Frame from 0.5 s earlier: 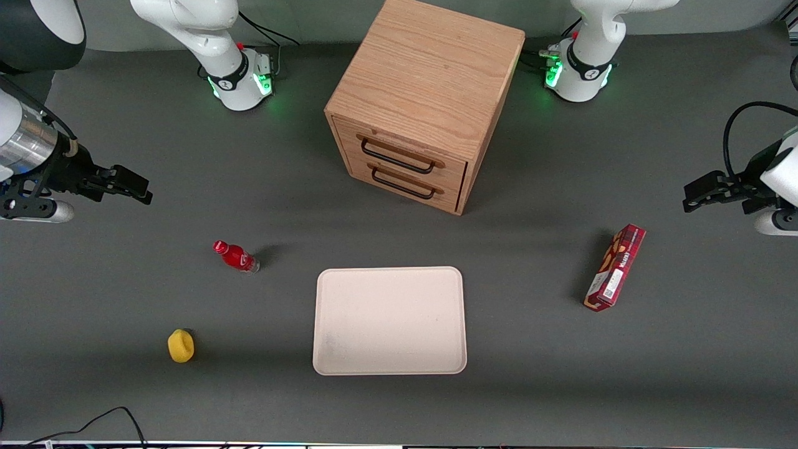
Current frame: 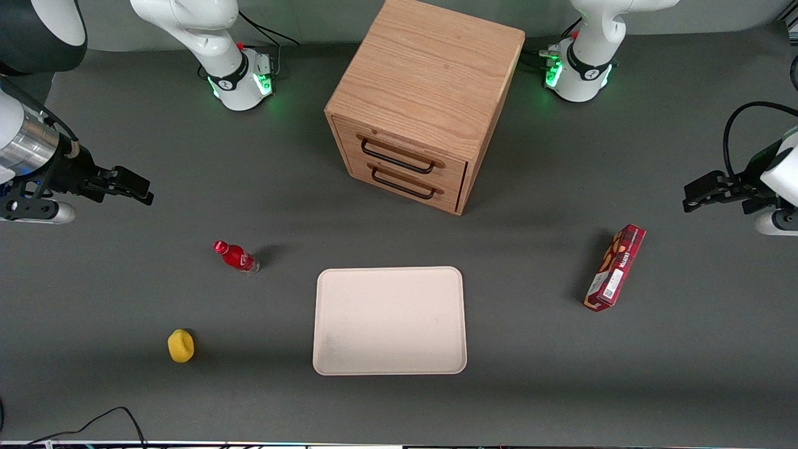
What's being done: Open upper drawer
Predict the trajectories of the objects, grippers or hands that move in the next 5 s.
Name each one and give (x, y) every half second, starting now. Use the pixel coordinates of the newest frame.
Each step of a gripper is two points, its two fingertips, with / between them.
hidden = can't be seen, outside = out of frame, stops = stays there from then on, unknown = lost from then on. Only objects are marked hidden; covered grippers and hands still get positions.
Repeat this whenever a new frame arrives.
upper wooden drawer with black handle: (421, 101) (421, 101) (421, 101) (421, 101) (421, 101) (421, 101) (421, 101) (421, 101) (412, 123) (404, 140) (396, 157)
gripper: (105, 199)/(150, 201) (179, 200)/(223, 189) (294, 205)/(327, 173) (366, 184)/(389, 147) (374, 194)/(393, 157) (379, 190)/(397, 155) (383, 196)/(400, 161) (385, 200)/(401, 165) (372, 224)/(389, 189) (359, 239)/(377, 204) (346, 252)/(366, 218)

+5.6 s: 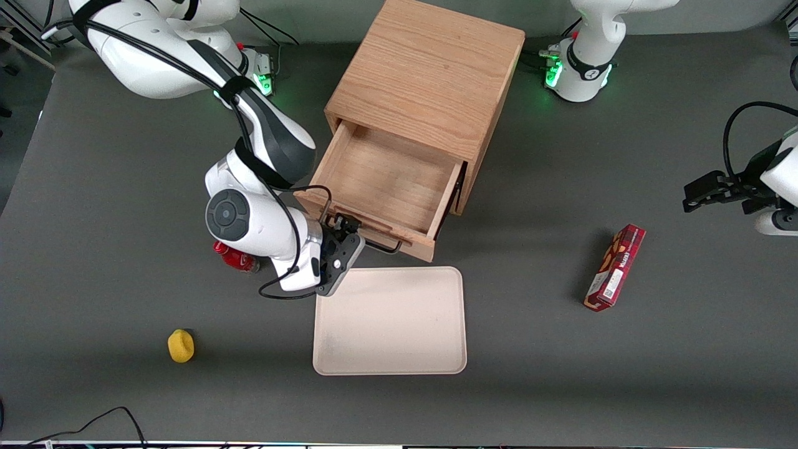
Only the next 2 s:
upper wooden drawer with black handle: (388, 176) (382, 187) (378, 197) stops
gripper: (338, 272)/(360, 239) (325, 289)/(347, 255) (321, 292)/(344, 258) (295, 299)/(322, 263) (189, 251)/(227, 221)

